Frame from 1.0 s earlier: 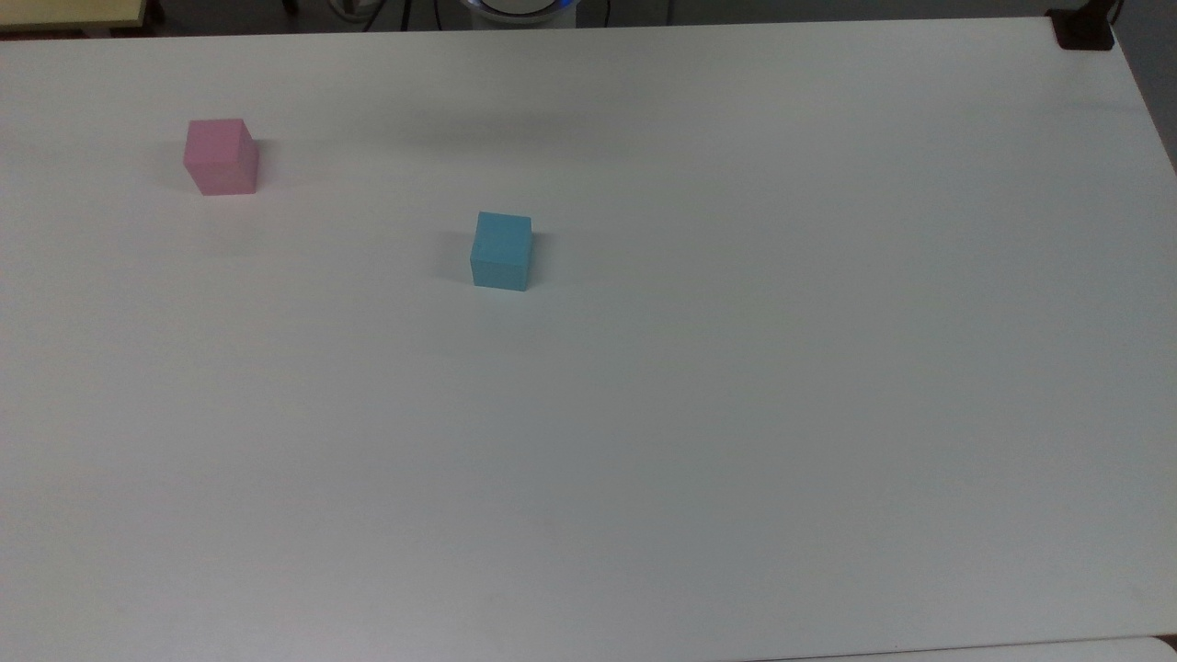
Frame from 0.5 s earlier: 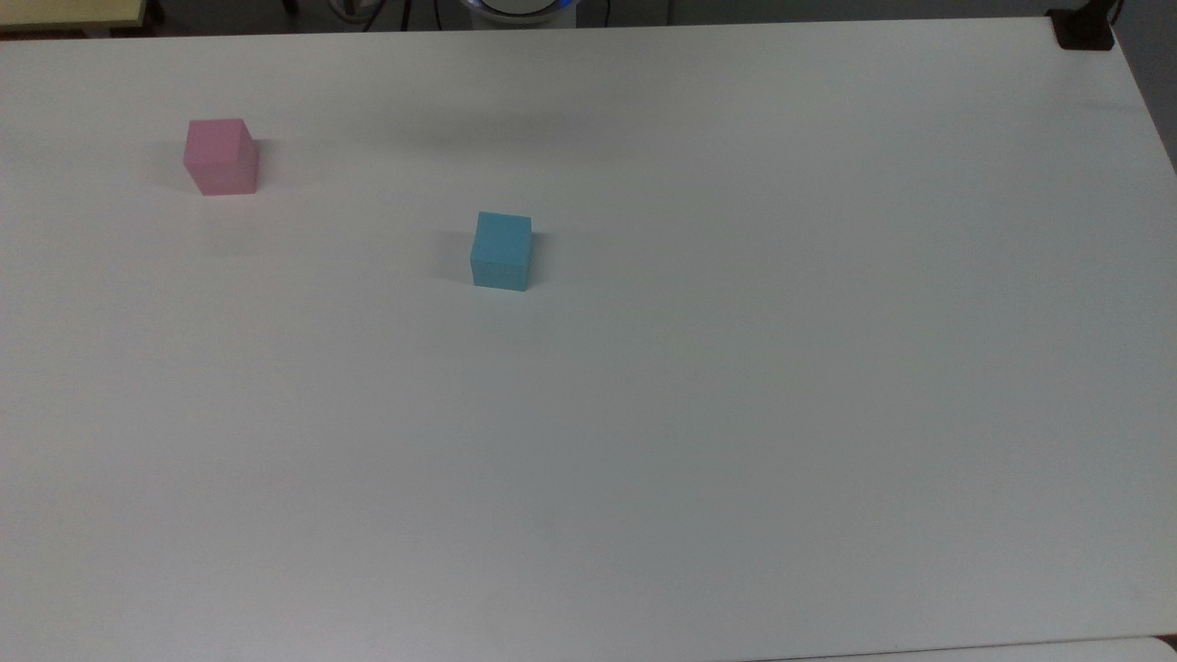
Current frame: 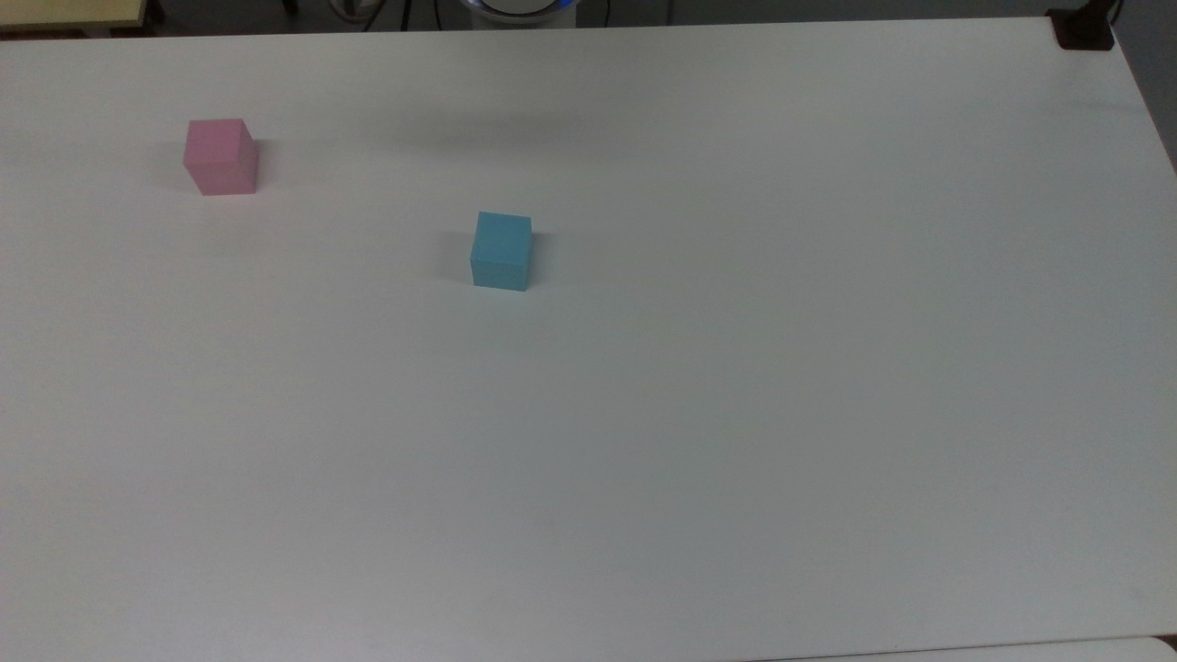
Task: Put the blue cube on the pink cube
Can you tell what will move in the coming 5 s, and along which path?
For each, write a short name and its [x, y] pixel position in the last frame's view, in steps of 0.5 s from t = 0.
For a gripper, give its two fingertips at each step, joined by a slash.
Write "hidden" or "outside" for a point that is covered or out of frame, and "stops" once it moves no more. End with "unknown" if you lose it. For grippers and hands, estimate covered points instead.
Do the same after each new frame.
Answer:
blue cube: [502, 250] [502, 250] [502, 250] [502, 250] [502, 250] [502, 250] [504, 251] [509, 253] [435, 197] [298, 122] [215, 103]
black robot gripper: outside outside outside outside [417, 184]/[508, 193] [439, 205]/[527, 214] [464, 228]/[543, 237] [478, 241]/[540, 249] [404, 185]/[464, 195] [262, 107]/[326, 118] [178, 89]/[241, 100]

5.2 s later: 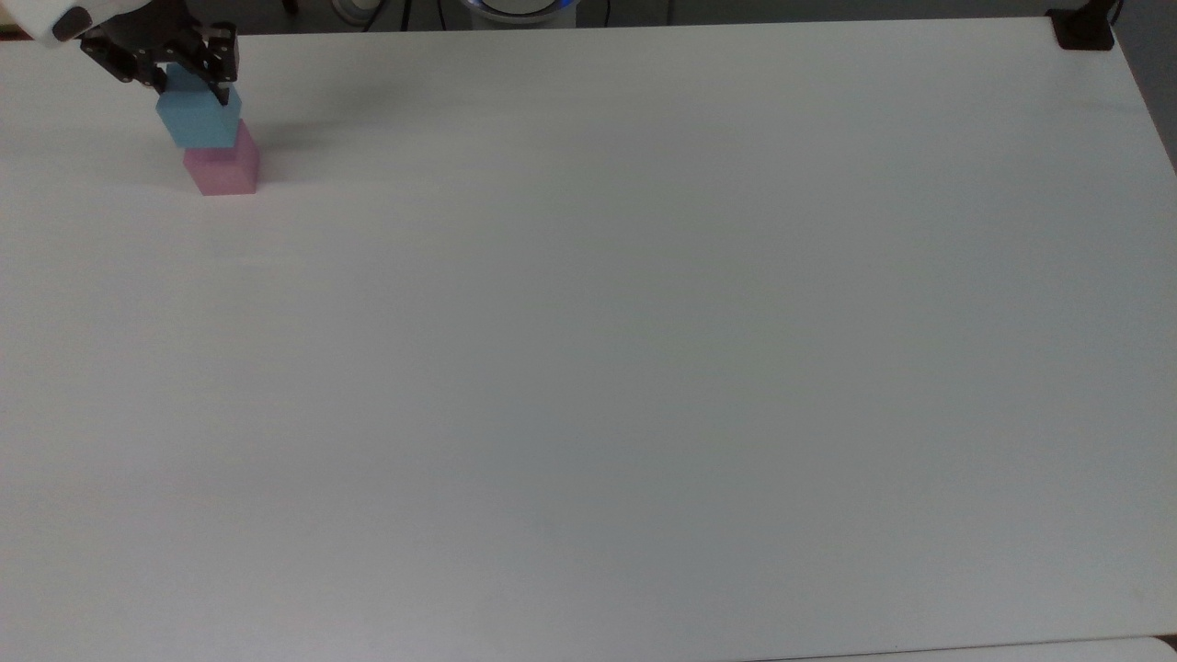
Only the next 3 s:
black robot gripper: [162, 92]/[224, 103] [147, 85]/[210, 96] [149, 98]/[210, 110] [139, 106]/[226, 106] [131, 92]/[219, 96] outside outside

